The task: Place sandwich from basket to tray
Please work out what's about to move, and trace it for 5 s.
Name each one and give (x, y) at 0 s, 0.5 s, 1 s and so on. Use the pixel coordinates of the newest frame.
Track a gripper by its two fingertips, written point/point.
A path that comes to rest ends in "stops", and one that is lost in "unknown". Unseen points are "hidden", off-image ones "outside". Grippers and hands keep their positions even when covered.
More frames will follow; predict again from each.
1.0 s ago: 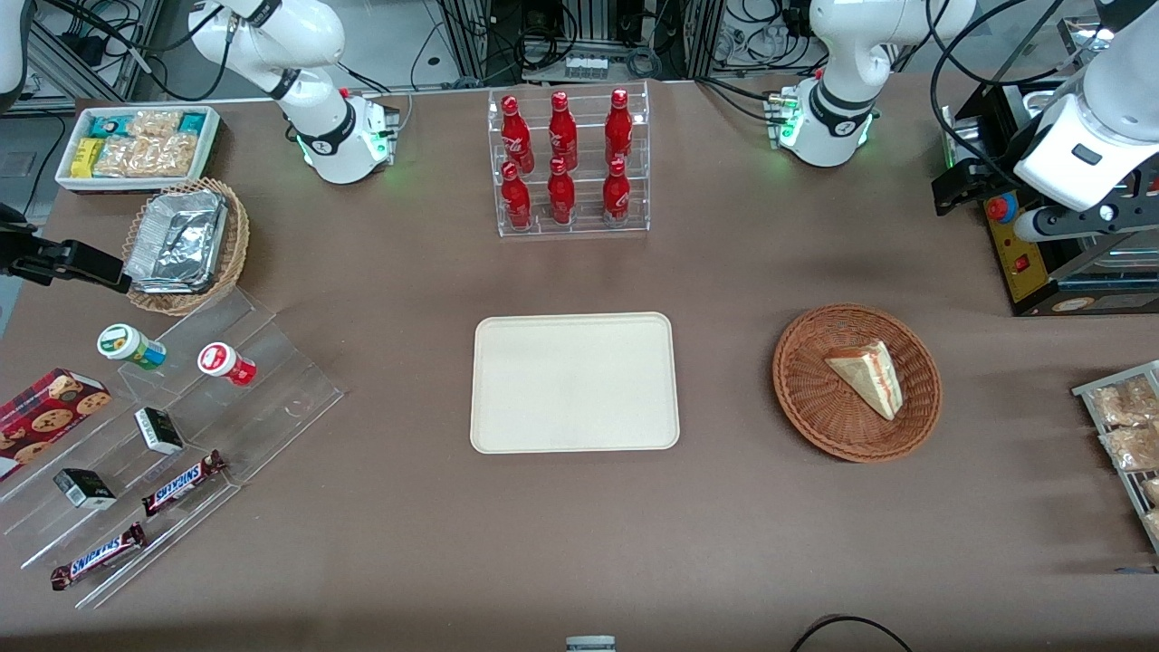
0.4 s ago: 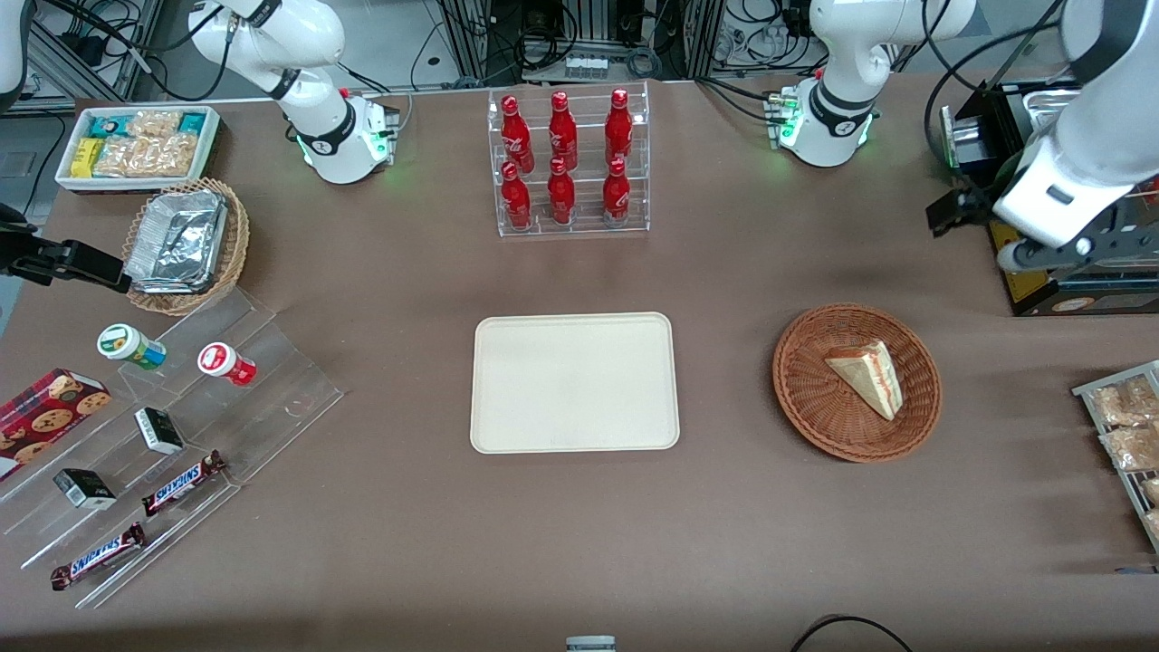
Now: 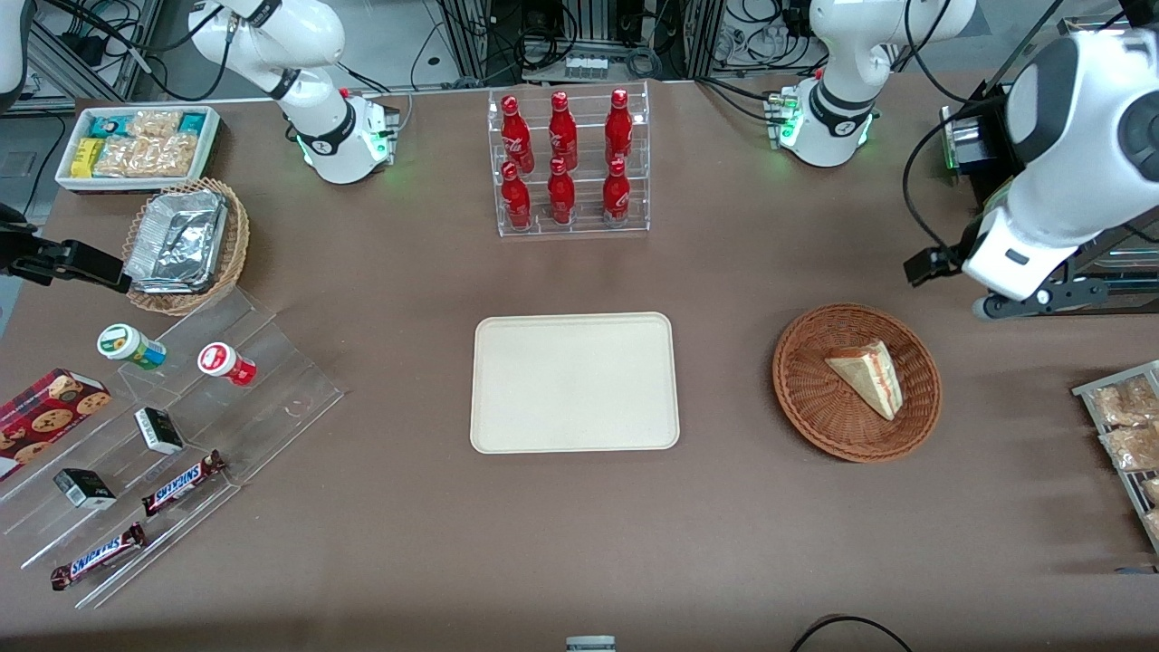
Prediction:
triangular sandwich: (869, 377) (869, 377) (869, 377) (869, 377) (869, 377) (870, 376) (857, 367) (783, 357) (677, 355) (608, 366) (596, 383)
gripper: (916, 280)/(981, 268) (899, 323)/(949, 298) (881, 352)/(921, 322) (867, 370)/(903, 339) (857, 379)/(890, 348) (856, 370)/(869, 354) (871, 354)/(878, 347) (770, 332)/(780, 326) (665, 319)/(675, 316) (608, 334)/(619, 333) (598, 357)/(608, 357)

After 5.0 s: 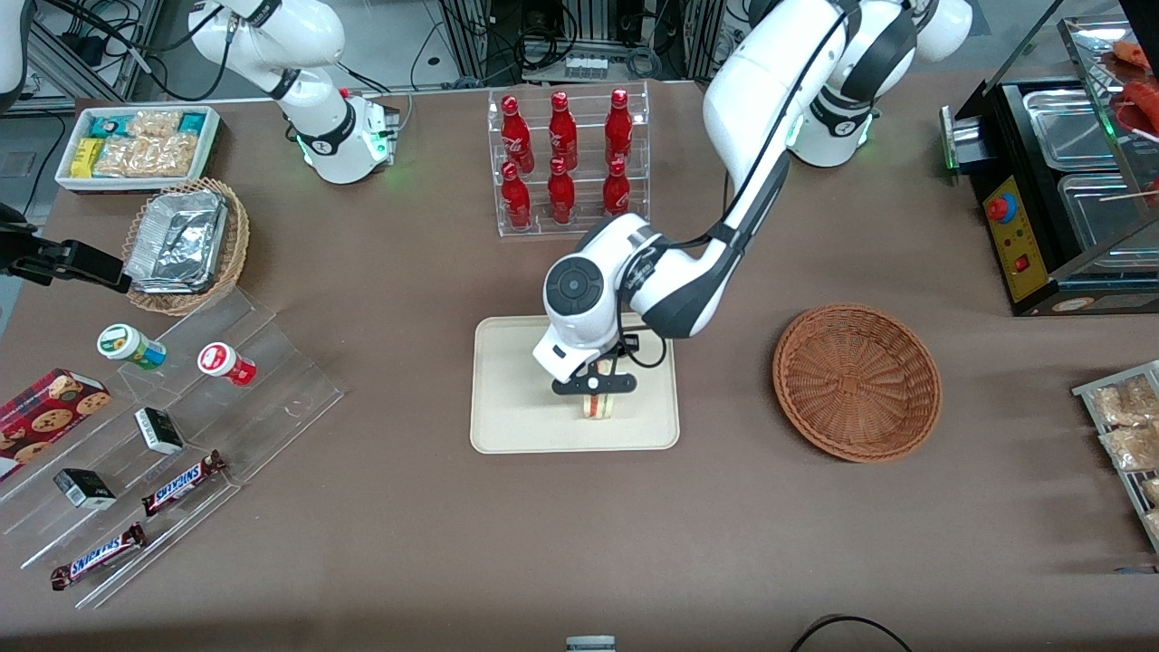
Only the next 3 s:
gripper: (598, 358)/(608, 357) (600, 373)/(609, 372) (601, 376)/(611, 375) (579, 377)/(621, 373) (578, 370)/(629, 363) (645, 396)/(703, 383) (777, 383)/(843, 371)

